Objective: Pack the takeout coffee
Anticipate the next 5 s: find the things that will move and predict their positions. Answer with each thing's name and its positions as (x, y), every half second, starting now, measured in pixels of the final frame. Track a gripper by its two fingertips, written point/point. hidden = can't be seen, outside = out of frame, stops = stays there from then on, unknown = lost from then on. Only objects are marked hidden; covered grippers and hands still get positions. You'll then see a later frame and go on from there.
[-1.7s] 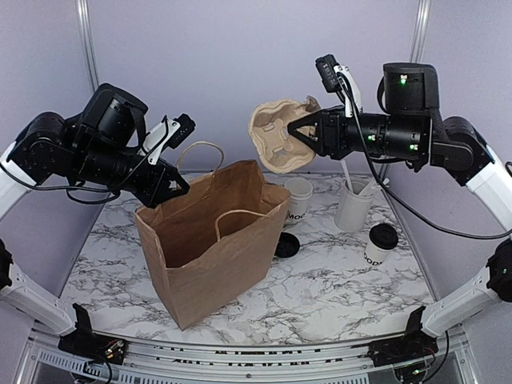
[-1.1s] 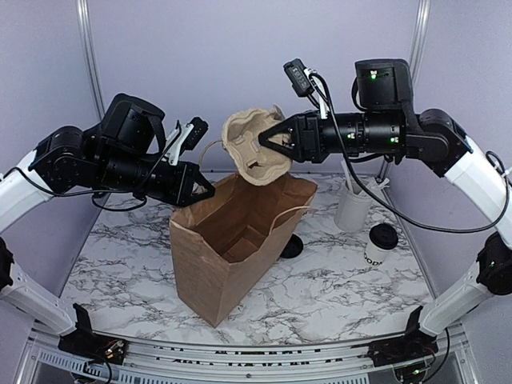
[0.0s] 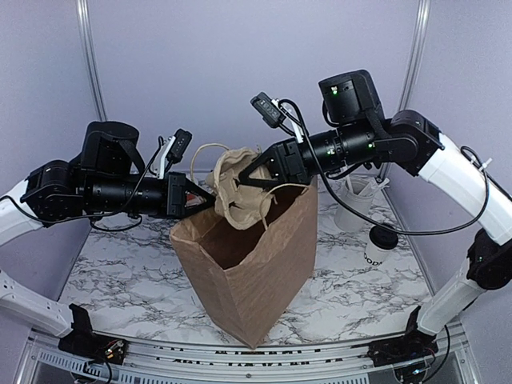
pulp cup carrier: (244, 187) (248, 204) (256, 208) (264, 209) (272, 213) (271, 228) (270, 242) (267, 248) (263, 254) (262, 257) (262, 270)
robot's left gripper: (213, 201)/(213, 201) (219, 210)/(219, 210) (220, 211)/(220, 211) (224, 214)/(224, 214) (227, 217)/(227, 217) (231, 214)/(231, 214) (233, 215)/(233, 215) (235, 215)/(235, 215) (233, 220)/(233, 220) stops
robot's right gripper: (241, 179)/(247, 176) (243, 201)/(250, 197) (253, 200)/(260, 195) (263, 200)/(270, 197) (272, 205)/(280, 202) (273, 222)/(283, 218) (273, 233)/(283, 228) (267, 241)/(278, 235) (266, 249)/(277, 241) (266, 251)/(278, 243) (263, 251)/(281, 239)

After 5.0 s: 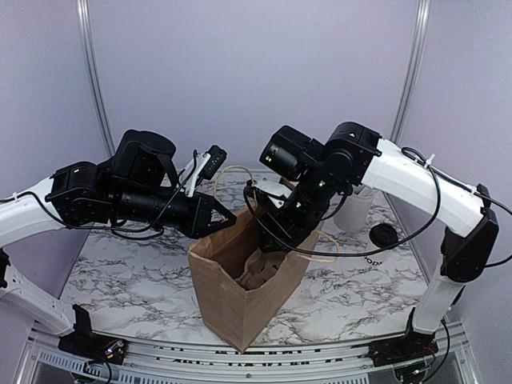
brown paper bag: (251, 268) (251, 267) (248, 265) (235, 251) (206, 242) (186, 236) (188, 232) stops
pulp cup carrier: (262, 271) (261, 278) (257, 277) (242, 267) (213, 258) (193, 253) hidden hidden hidden hidden hidden
robot's left gripper: (233, 220)/(235, 221) (234, 219)/(235, 219) (228, 216)/(228, 216) (213, 208)/(213, 208) (171, 200)/(171, 200) (149, 196)/(149, 196) (154, 195)/(158, 191) (144, 196)/(164, 182) (133, 182)/(158, 168) (123, 173)/(149, 160) (124, 172)/(150, 161)
robot's right gripper: (263, 250)/(282, 238) (260, 243)/(283, 229) (257, 220)/(284, 205) (254, 156)/(279, 151) (274, 145)/(302, 143) (289, 174)/(315, 174) (295, 193)/(324, 192) (314, 198)/(347, 198) (342, 206)/(374, 207) (374, 227)/(404, 233) (373, 231)/(401, 236)

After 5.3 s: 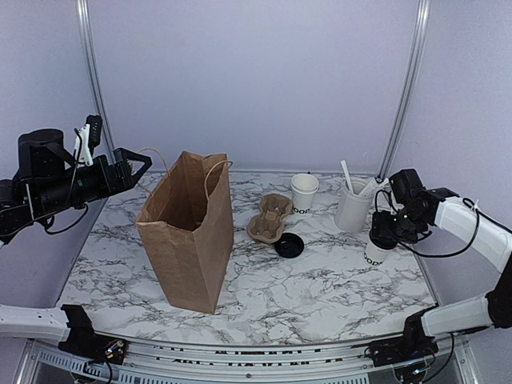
brown paper bag: (188, 232) (188, 232) (188, 232) (188, 232) (188, 232) (188, 232) (188, 232) (202, 232) (221, 231) (236, 227) (246, 225)
white coffee cup with black lid: (380, 244) (380, 244) (378, 246) (358, 238) (338, 224) (318, 179) (307, 136) (301, 120) (297, 112) (297, 106) (283, 118)
robot's left gripper: (124, 172)/(150, 161) (124, 172)/(150, 160) (124, 172)/(150, 160) (120, 168)/(147, 156) (93, 171)/(120, 152) (92, 214)/(116, 191) (129, 279)/(151, 261) (150, 287)/(174, 273) (181, 293)/(206, 280) (209, 294)/(235, 283) (216, 295)/(242, 284)
robot's right gripper: (373, 232)/(399, 236) (373, 232)/(397, 236) (373, 233)/(395, 236) (363, 227)/(384, 229) (330, 212)/(352, 212) (315, 165)/(337, 166) (307, 117)/(329, 118) (304, 105)/(325, 106) (303, 96)/(324, 99) (303, 92)/(323, 95) (292, 96)/(312, 97)

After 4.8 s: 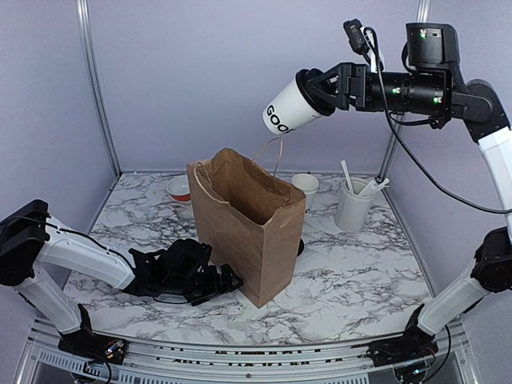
brown paper bag: (246, 225) (246, 225) (246, 225) (247, 225) (248, 225) (249, 225) (251, 227) (253, 231) (258, 235) stops
white coffee cup with black lid: (298, 102) (255, 149) (240, 184) (242, 198) hidden hidden hidden hidden hidden hidden hidden
robot's left gripper: (216, 295)/(242, 284) (203, 298)/(230, 288) (179, 281)/(206, 270) (165, 271)/(191, 260) (162, 268)/(188, 258) (161, 270)/(187, 259) (160, 271)/(186, 260) (161, 271)/(186, 261) (165, 261)/(189, 252) stops
robot's right gripper: (307, 87)/(326, 90) (259, 134)/(281, 128) (233, 173)/(255, 162) (233, 190)/(254, 179) (238, 218)/(257, 206) (244, 238)/(263, 226) (250, 254)/(268, 241) (253, 260)/(271, 247) (259, 268)/(277, 255) (256, 266)/(274, 253) (258, 251)/(277, 238)

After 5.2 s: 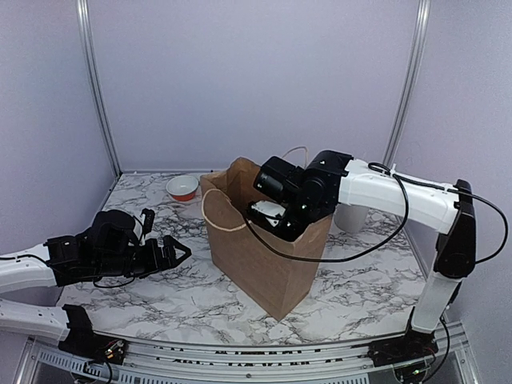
brown paper bag: (264, 236) (269, 238) (269, 238) (269, 238) (268, 238) (268, 238) (277, 237) (280, 237) (285, 236) stops
robot's left gripper: (165, 261)/(190, 252) (165, 262)/(190, 252) (165, 262)/(190, 252) (165, 262)/(190, 253) (165, 262)/(190, 253) (166, 257)/(191, 248) (170, 244)/(195, 234) (175, 232)/(199, 222) (185, 219)/(211, 208) (181, 212)/(207, 200) (176, 203)/(201, 190)
robot's right gripper: (265, 262)/(284, 249) (267, 272)/(285, 258) (265, 272)/(285, 258) (262, 270)/(287, 253) (260, 261)/(287, 243) (258, 245)/(287, 228) (256, 233)/(285, 218) (252, 219)/(282, 206) (255, 182)/(285, 173) (255, 154)/(281, 146) (335, 103)/(359, 105)

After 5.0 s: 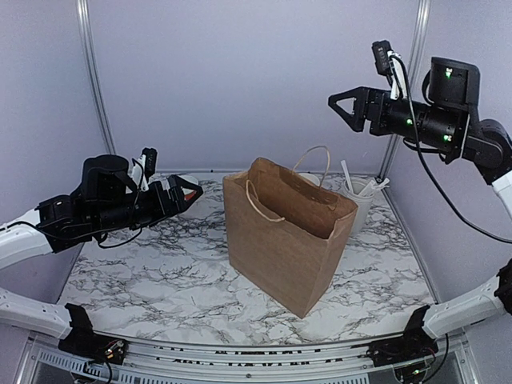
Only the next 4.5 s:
white wrapped straw: (360, 196) (360, 196) (360, 196) (360, 196) (359, 196) (357, 197) (356, 197) (357, 188) (364, 169) (374, 143)
robot's right gripper: (330, 101)/(354, 102) (367, 156)/(388, 163) (368, 172)/(380, 177) (366, 180)/(376, 183) (366, 184)/(372, 186) (362, 180)/(370, 181) (364, 180)/(366, 180) (367, 168)/(367, 168) (379, 143)/(379, 143) (386, 130)/(386, 130)

